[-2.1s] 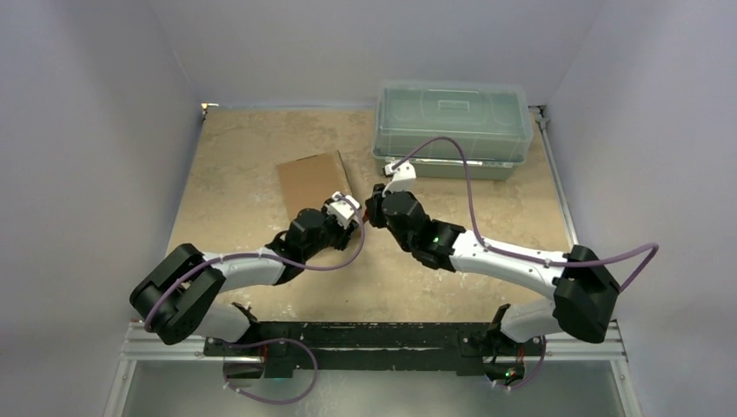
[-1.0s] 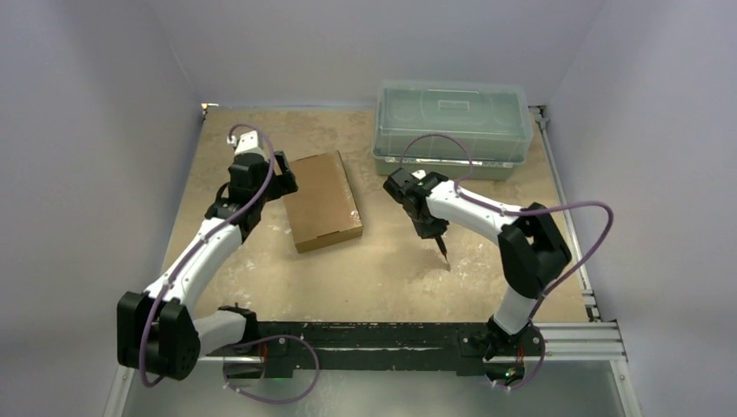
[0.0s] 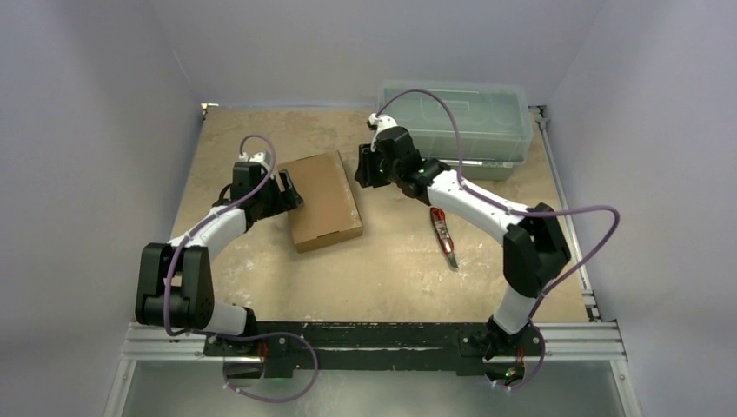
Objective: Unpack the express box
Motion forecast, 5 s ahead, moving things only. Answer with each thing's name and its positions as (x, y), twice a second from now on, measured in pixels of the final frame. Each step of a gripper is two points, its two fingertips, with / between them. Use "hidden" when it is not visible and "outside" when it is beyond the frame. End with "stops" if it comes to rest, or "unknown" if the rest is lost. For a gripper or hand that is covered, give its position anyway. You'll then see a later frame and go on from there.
brown cardboard box: (320, 202) (320, 202) (320, 202) (320, 202) (323, 202) (325, 202) (328, 202) (332, 203) (338, 210) (338, 211) (347, 193)
robot's right gripper: (355, 174)/(366, 172) (349, 187)/(358, 185) (350, 194)/(359, 192) (354, 195)/(356, 194) (359, 195)/(362, 195) (361, 198)/(364, 198) (365, 199)/(366, 199) (372, 202)/(372, 202) (371, 207)/(371, 207) (368, 208)/(376, 206) (369, 191)/(369, 191)

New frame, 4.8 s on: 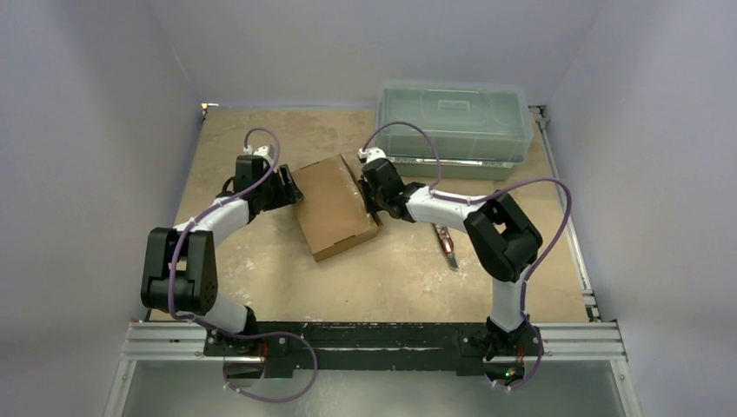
brown cardboard box: (336, 207) (358, 177) (373, 193) (363, 200) (362, 205) (364, 207) (368, 207) (370, 209) (369, 213) (371, 212) (367, 217)
robot's left gripper: (288, 201)/(303, 196) (291, 184)/(307, 178) (329, 207)/(340, 200) (334, 209)/(344, 202) (327, 211)/(340, 204) (331, 198)/(344, 191) (337, 203)/(351, 196) (330, 215)/(345, 209) (320, 210)/(335, 203) (336, 224)/(350, 217) (326, 231)/(341, 226)
robot's right gripper: (366, 198)/(366, 198) (388, 157)/(388, 157) (385, 180)/(385, 180) (373, 188)/(373, 188) (372, 191)/(372, 191) (372, 194)/(372, 194) (372, 194)/(372, 194) (375, 188)/(375, 188) stops

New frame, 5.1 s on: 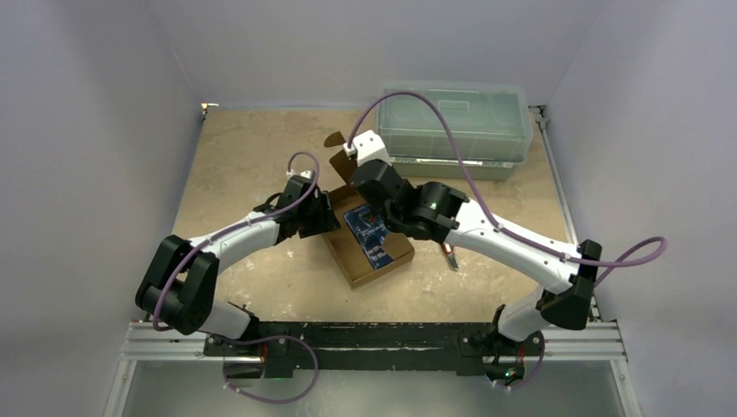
brown cardboard box: (366, 218) (361, 211) (356, 193) (341, 165) (340, 162) (336, 168) stops
blue blister pack: (368, 236) (362, 233) (356, 216) (340, 187) stops
robot's left gripper: (324, 230)/(338, 226) (297, 225)/(317, 220) (294, 211)/(315, 206) (296, 195)/(317, 191) (305, 193)/(325, 189) (317, 189)/(336, 183) (325, 184)/(344, 177) (328, 186)/(344, 177) (327, 194)/(344, 186) (330, 183)/(348, 175) (333, 177)/(343, 173)
robot's right gripper: (378, 185)/(378, 185) (388, 169)/(388, 169) (383, 147)/(383, 147) (365, 114)/(365, 114) (362, 119)/(388, 115) (360, 124)/(391, 114) (351, 167)/(382, 151) (359, 163)/(394, 151) (367, 170)/(401, 157) (367, 174)/(401, 162) (367, 176)/(401, 164)

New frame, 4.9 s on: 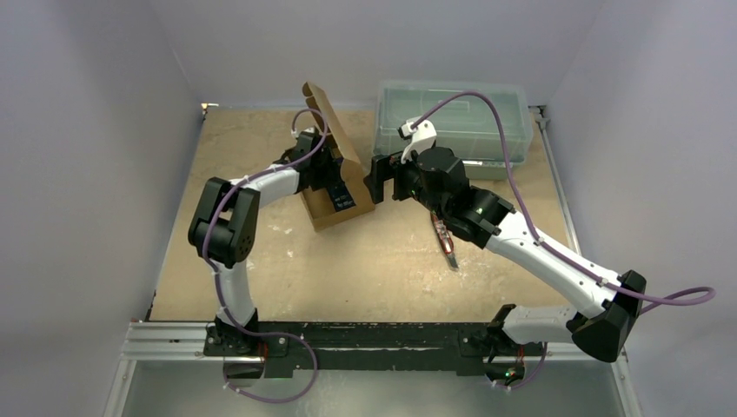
robot's left gripper: (332, 181)/(344, 176) (346, 164)/(352, 160) (360, 177)/(363, 176) (331, 168)/(339, 165) (328, 160)/(340, 165) (331, 169)/(345, 183) (327, 168)/(341, 182) (331, 171)/(342, 182) (330, 175)/(338, 184) (328, 159)/(341, 174) (328, 172)/(343, 187)

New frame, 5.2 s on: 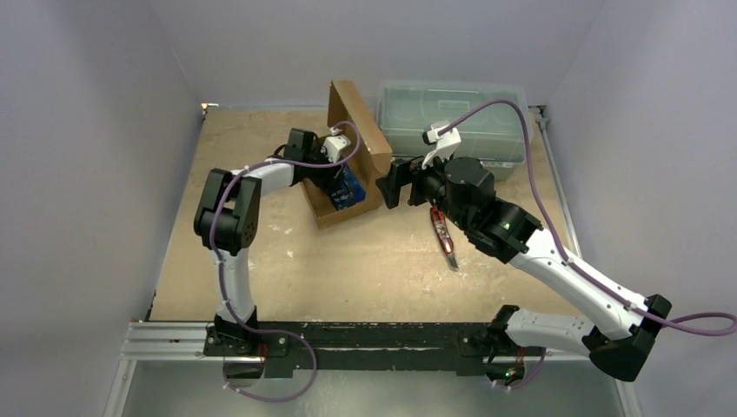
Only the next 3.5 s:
blue blister pack: (343, 182) (338, 178) (331, 164) (289, 168) (251, 198) (250, 218) stops
robot's left gripper: (334, 176)/(341, 184) (331, 172)/(337, 179) (320, 152)/(328, 159) (259, 161)/(270, 163) (243, 202)/(253, 198) (229, 206)/(256, 187) (240, 115)/(270, 109) (229, 99)/(264, 125)
robot's right gripper: (379, 177)/(414, 165) (379, 178)/(414, 165) (379, 178)/(414, 166) (377, 180)/(410, 167) (390, 176)/(424, 162) (427, 166)/(464, 153) (517, 140)/(561, 132) (579, 144)/(619, 138)

